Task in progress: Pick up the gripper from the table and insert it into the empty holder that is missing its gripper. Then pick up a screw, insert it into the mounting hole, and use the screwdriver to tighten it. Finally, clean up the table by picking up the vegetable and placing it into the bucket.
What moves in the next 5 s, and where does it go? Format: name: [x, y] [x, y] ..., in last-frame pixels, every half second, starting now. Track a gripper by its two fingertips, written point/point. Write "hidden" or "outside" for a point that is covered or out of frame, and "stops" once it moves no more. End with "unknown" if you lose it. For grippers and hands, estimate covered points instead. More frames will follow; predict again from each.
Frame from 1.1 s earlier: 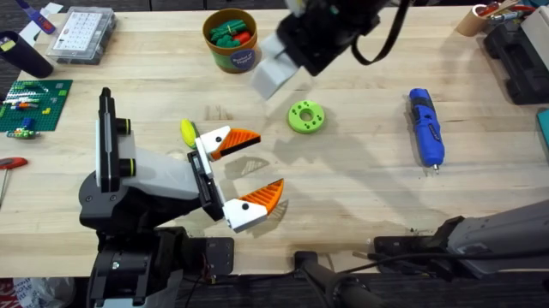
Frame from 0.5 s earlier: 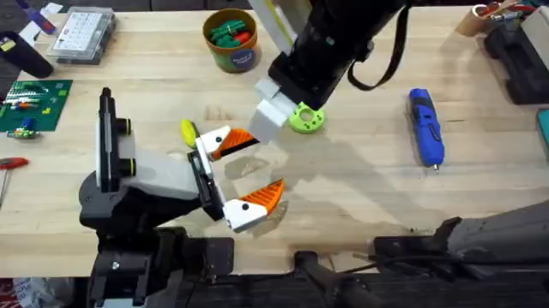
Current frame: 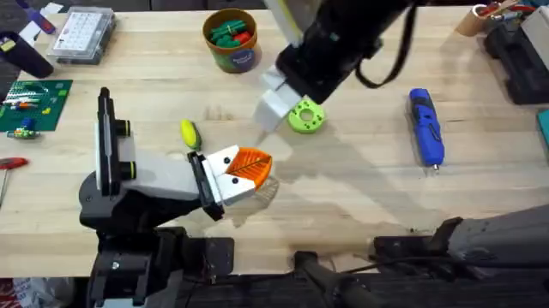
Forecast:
blue electric screwdriver: [426, 127] [426, 127] [426, 127] [426, 127] [426, 127] [426, 127] [426, 127] [424, 127] [423, 127] [429, 57] [401, 27]
right gripper: [265, 128]/[307, 92] [367, 79]/[424, 56] [380, 94]/[438, 85] [409, 107]/[465, 110] [404, 113]/[453, 115] [397, 119]/[443, 121] [395, 124]/[441, 126] [407, 118]/[432, 121] [407, 118]/[431, 121] [415, 35]/[441, 38] outside

